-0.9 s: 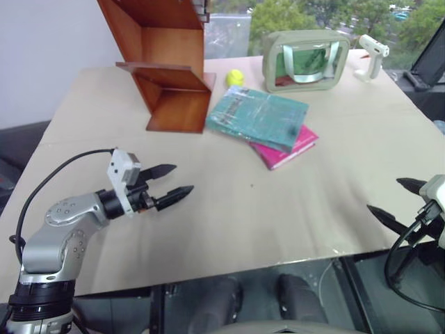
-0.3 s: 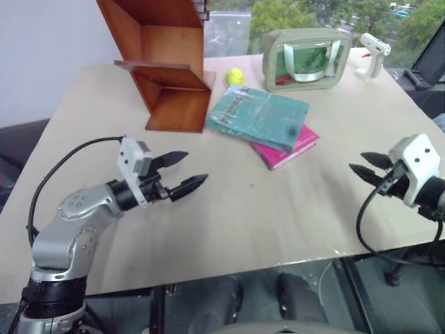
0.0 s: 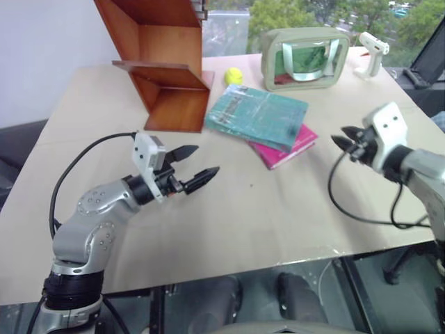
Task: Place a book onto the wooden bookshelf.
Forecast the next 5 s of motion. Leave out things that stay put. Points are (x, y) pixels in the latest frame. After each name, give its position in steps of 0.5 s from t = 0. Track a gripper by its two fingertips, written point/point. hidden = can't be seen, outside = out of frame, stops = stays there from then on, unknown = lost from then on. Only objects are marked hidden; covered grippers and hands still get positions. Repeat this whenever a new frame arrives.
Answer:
teal book: (257, 118) (257, 118) (249, 114) (250, 114) (252, 114) (255, 115) (220, 88) (184, 61) (168, 48) (162, 53) (156, 55)
left gripper: (199, 146)/(220, 167) (202, 145)/(227, 157) (202, 147)/(227, 157) (235, 144)/(245, 136) (240, 132)/(246, 115) (236, 131)/(239, 121) (217, 101)/(221, 95) (197, 71)/(202, 69) (178, 50)/(186, 59) (162, 53)/(177, 90) (222, 144)/(241, 164)
right gripper: (330, 136)/(341, 128) (307, 138)/(314, 134) (273, 152)/(284, 150) (289, 176)/(311, 150) (291, 153)/(320, 124) (293, 150)/(322, 122) (307, 139)/(340, 105) (321, 127)/(358, 88) (317, 112)/(354, 70) (310, 132)/(340, 94) (308, 179)/(334, 152)

